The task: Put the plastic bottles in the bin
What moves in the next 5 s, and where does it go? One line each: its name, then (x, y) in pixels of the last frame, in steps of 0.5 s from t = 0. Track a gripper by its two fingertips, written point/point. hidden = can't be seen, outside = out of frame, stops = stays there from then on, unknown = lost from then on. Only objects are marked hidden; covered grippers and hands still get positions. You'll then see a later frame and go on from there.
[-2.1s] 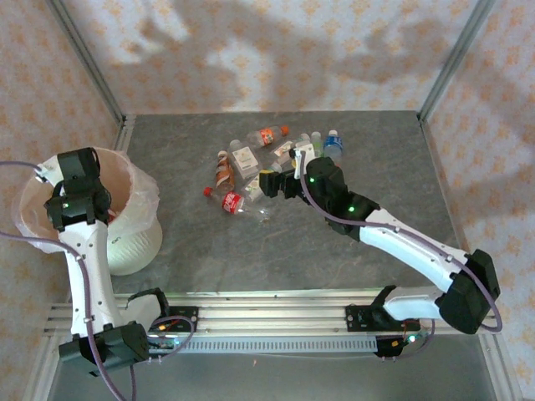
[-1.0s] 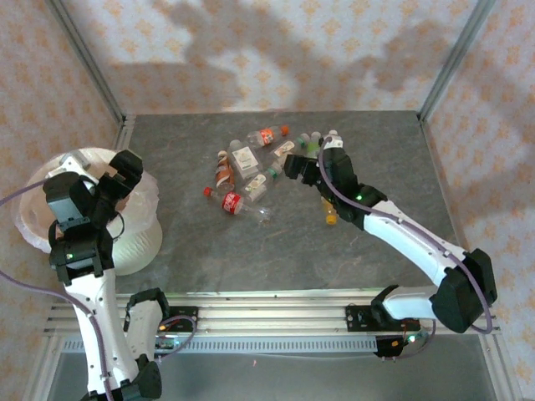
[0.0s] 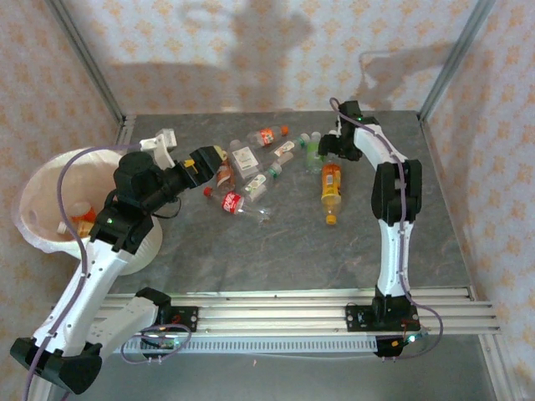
blue-label water bottle: hidden hidden hidden (341, 135) (320, 148) (304, 156) (294, 156) (272, 149) (227, 142) (143, 140) hidden
robot's left gripper: (199, 160)/(220, 150) (202, 160)/(224, 150) (216, 160)/(239, 151) (225, 160)/(249, 151) (248, 160)/(273, 153) (278, 155)/(302, 149) (290, 157)/(308, 153) (290, 154)/(304, 152) (221, 133)/(239, 129) (137, 132)/(159, 126) (57, 151)/(79, 138)
robot's right gripper: (324, 152)/(345, 156) (326, 155)/(345, 158) (331, 162)/(346, 165) (338, 146)/(354, 149) (314, 164)/(327, 164) (289, 180)/(299, 176) (285, 179)/(295, 174) (284, 186)/(303, 174) (295, 186)/(318, 172) (314, 160)/(345, 157) (320, 156)/(353, 156)

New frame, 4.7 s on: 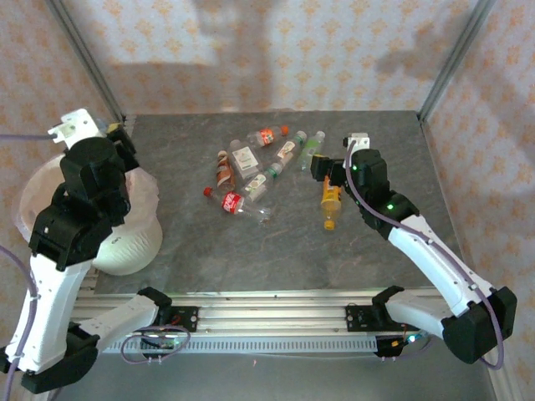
red-label cola bottle: (238, 205) (238, 205) (238, 205) (238, 205) (238, 205) (238, 205) (238, 205) (238, 205) (237, 207) (233, 217) (232, 219)
robot's left gripper: (88, 138)/(113, 128) (44, 167)/(65, 154) (21, 207)/(39, 192) (19, 214)/(43, 193) (18, 204)/(51, 174) (86, 168)/(120, 144) (188, 151)/(223, 140) (221, 184)/(251, 170) (218, 205)/(242, 188) (213, 219)/(232, 203) (212, 221)/(228, 210)
robot's right gripper: (319, 157)/(351, 156) (321, 156)/(354, 156) (321, 153)/(353, 153) (317, 148)/(350, 148) (317, 149)/(350, 149) (323, 143)/(355, 150) (332, 146)/(364, 153) (335, 153)/(367, 160) (337, 156)/(370, 163) stops

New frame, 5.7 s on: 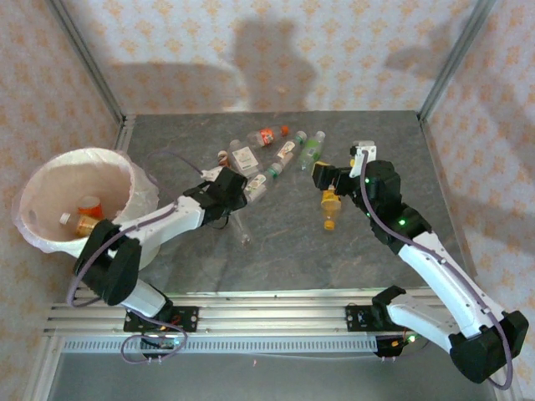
red-label cola bottle: (233, 215) (225, 184) (191, 153) (143, 141) (111, 154) (79, 167) hidden (95, 205) stops
robot's left gripper: (221, 202)/(237, 196) (216, 172)/(232, 167) (183, 132)/(201, 128) (103, 111)/(127, 101) (40, 141)/(61, 126) (61, 154)/(82, 143) (83, 156)/(116, 144) (83, 153)/(116, 133) (147, 144)/(174, 126) (209, 139)/(242, 130) (205, 167)/(232, 162)
robot's right gripper: (320, 164)/(351, 162) (300, 173)/(326, 163) (298, 174)/(323, 165) (299, 172)/(325, 165) (299, 171)/(326, 163) (299, 171)/(326, 164) (298, 172)/(325, 165) (301, 171)/(329, 166) (305, 167)/(333, 171) (306, 166)/(333, 172) (320, 168)/(349, 174)

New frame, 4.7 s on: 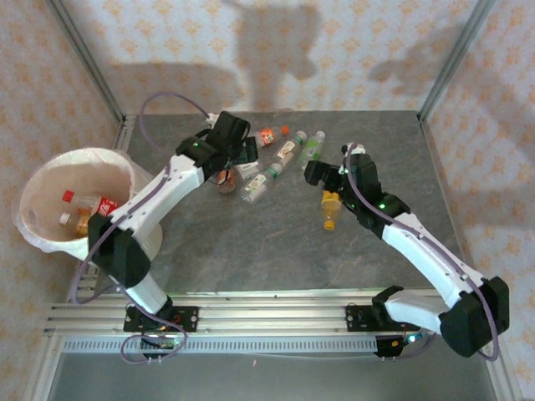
brown coffee bottle: (225, 173) (225, 172) (225, 171) (213, 160) (182, 135) (152, 109) (96, 114) (22, 161) (38, 193) (92, 211) (92, 211)
robot's left gripper: (215, 152)/(247, 147) (202, 170)/(227, 165) (212, 183)/(232, 181) (220, 177)/(235, 176) (217, 153)/(234, 152) (197, 130)/(216, 129) (79, 128)/(104, 121) (23, 193)/(46, 180) (36, 218)/(65, 198) (41, 209)/(76, 180) (120, 166)/(145, 145)
robot's right gripper: (312, 165)/(340, 171) (320, 171)/(350, 176) (319, 174)/(349, 179) (319, 175)/(350, 180) (308, 177)/(336, 179) (303, 176)/(330, 175) (298, 176)/(325, 175) (291, 167)/(318, 165) (290, 163)/(317, 160) (295, 159)/(323, 160) (296, 156)/(323, 165)

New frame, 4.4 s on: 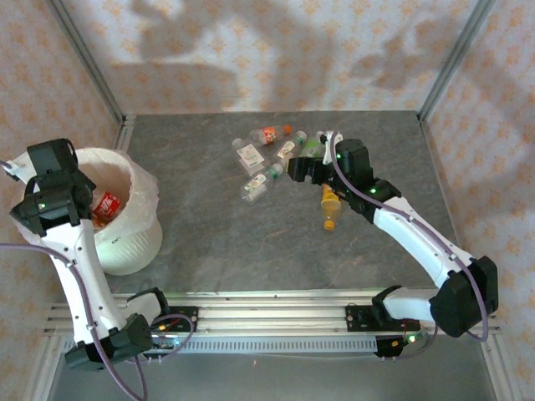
green-label bottle: (312, 151) (312, 151) (312, 151) (308, 146) (303, 140) (298, 134) (279, 147) (263, 151) (218, 148) (160, 148) hidden
robot's left gripper: (29, 213)/(65, 185) (103, 174)/(129, 149) (133, 168)/(157, 148) (132, 176)/(157, 156) (160, 167)/(181, 152) (234, 152)/(260, 145) (257, 152)/(282, 141) (266, 148)/(280, 141) (221, 144)/(235, 136) (137, 146)/(157, 138) (57, 171)/(83, 158)
robot's right gripper: (292, 162)/(318, 160) (294, 162)/(322, 169) (301, 150)/(323, 159) (302, 155)/(320, 161) (311, 156)/(325, 160) (292, 151)/(306, 150) (272, 171)/(282, 166) (264, 172)/(281, 162) (285, 170)/(310, 157) (309, 158)/(342, 159) (310, 150)/(343, 153)

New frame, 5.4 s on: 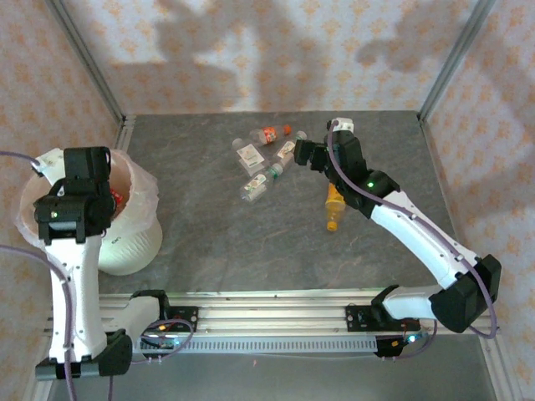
clear bottle with green neck band and white label: (261, 183) (261, 183) (261, 183) (261, 183) (261, 183) (261, 183) (261, 183) (267, 185) (267, 185) (267, 175) (262, 165)
robot's left gripper: (50, 203)/(79, 185) (58, 204)/(96, 181) (104, 182)/(137, 161) (197, 148)/(231, 144) (252, 157)/(284, 162) (247, 168)/(275, 173) (243, 183)/(268, 193) (256, 182)/(275, 194) (257, 186)/(271, 194) (259, 175)/(274, 182) (248, 169)/(264, 173)
robot's right gripper: (304, 143)/(336, 146) (302, 145)/(334, 150) (305, 149)/(336, 156) (320, 161)/(352, 169) (335, 165)/(367, 175) (336, 167)/(368, 176) (336, 167)/(368, 177) (336, 170)/(368, 180) (338, 172)/(369, 182) (336, 170)/(367, 179) (309, 173)/(338, 175)

